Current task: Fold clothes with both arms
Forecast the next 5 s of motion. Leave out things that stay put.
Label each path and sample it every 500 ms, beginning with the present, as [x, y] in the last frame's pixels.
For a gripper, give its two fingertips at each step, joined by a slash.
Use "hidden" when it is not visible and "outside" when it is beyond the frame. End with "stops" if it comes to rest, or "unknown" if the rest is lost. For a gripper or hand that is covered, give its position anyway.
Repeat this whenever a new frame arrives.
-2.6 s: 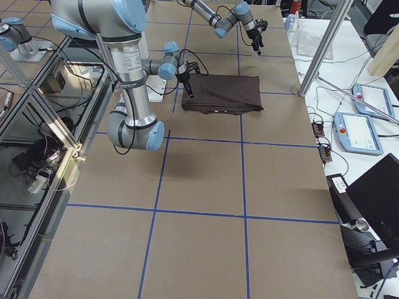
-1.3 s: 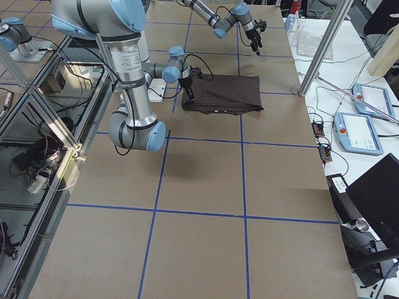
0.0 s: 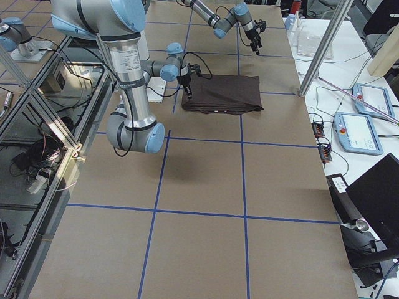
robot's left gripper: [261, 48]/[258, 55] [260, 48]/[258, 55] [260, 48]/[257, 55] [260, 48]/[257, 55] [259, 48]/[257, 55] [259, 49]/[257, 56] [257, 50]/[254, 57] [232, 55]/[231, 59] [202, 62]/[203, 63] [193, 69]/[194, 69] [192, 74]/[194, 74]
robot's right gripper: [190, 99]/[190, 99] [189, 95]/[191, 100] [188, 99]/[189, 101] [188, 101]/[189, 101] [188, 105]/[188, 105] [185, 108]/[185, 108] [190, 97]/[190, 106] [193, 90]/[193, 103] [194, 87]/[194, 101] stops

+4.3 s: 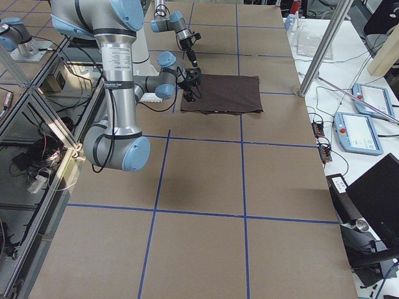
robot's left gripper: [195, 67]/[197, 67] [192, 72]/[194, 72] [191, 74]/[193, 75] [189, 75]/[190, 76] stops
robot's right gripper: [195, 87]/[194, 101] [196, 87]/[195, 101] [196, 87]/[195, 100] [196, 87]/[195, 101] [196, 87]/[195, 101] [196, 87]/[195, 101] [196, 87]/[195, 101] [197, 88]/[194, 101] [194, 90]/[188, 100] [190, 94]/[185, 101] [189, 99]/[184, 105]

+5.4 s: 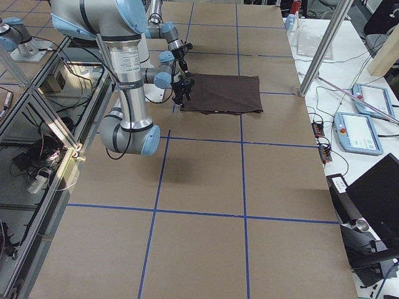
dark brown garment: [223, 94] [223, 94] [223, 94] [223, 94] [223, 93] [223, 91] [215, 91] [208, 90] [207, 91] [210, 92] [212, 93]
robot's left gripper: [188, 77]/[188, 77] [188, 77]/[188, 77] [188, 77]/[188, 77] [188, 77]/[188, 77] [188, 77]/[188, 77] [187, 72]/[187, 72] [181, 55]/[181, 55] [183, 55]/[183, 55] [203, 58]/[203, 59] [216, 64]/[216, 64] [223, 70]/[223, 71]
robot's right gripper: [189, 101]/[183, 107] [188, 102]/[183, 108] [189, 101]/[184, 106] [189, 100]/[185, 104] [189, 100]/[189, 100] [189, 86]/[189, 87] [179, 72]/[178, 73] [179, 76]/[179, 76] [190, 81]/[190, 81] [205, 88]/[205, 89] [212, 93]/[212, 94]

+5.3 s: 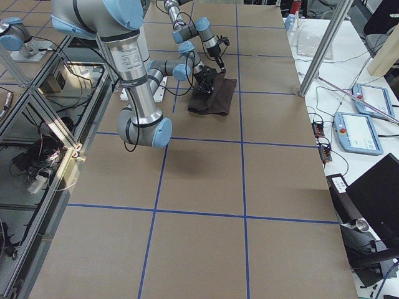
robot's left gripper: [224, 72]/[224, 73] [225, 74]/[226, 74] [226, 64]/[226, 68] [226, 63]/[226, 67] [226, 63]/[226, 68] [226, 68]/[226, 73] [227, 74]/[228, 80] [233, 75]/[233, 82] [242, 69]/[242, 76] [243, 60]/[242, 67] [240, 27]/[236, 34]
robot's right gripper: [213, 94]/[212, 95] [214, 97]/[211, 101] [215, 83]/[210, 94] [217, 90]/[214, 100] [232, 106]/[231, 114] [245, 108]/[245, 117] [246, 101]/[246, 111] [246, 100]/[246, 110] [246, 100]/[246, 110] [242, 100]/[242, 110] [238, 120]/[240, 133]

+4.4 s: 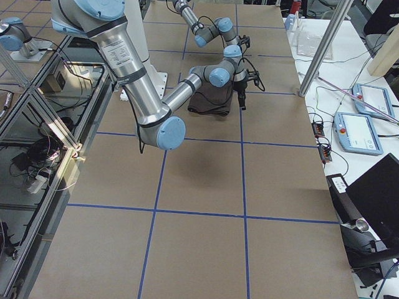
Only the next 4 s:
robot's left gripper: [243, 63]/[243, 70] [240, 34]/[237, 41] [234, 1]/[228, 9] outside/[221, 1] outside/[214, 1] outside/[212, 1] stops
robot's right gripper: [244, 99]/[244, 110] [239, 114]/[241, 127] [226, 148]/[228, 165] [195, 180]/[190, 200] [191, 183]/[188, 204] [184, 186]/[182, 207] [182, 190]/[179, 211] [183, 189]/[180, 210] [186, 187]/[184, 208]

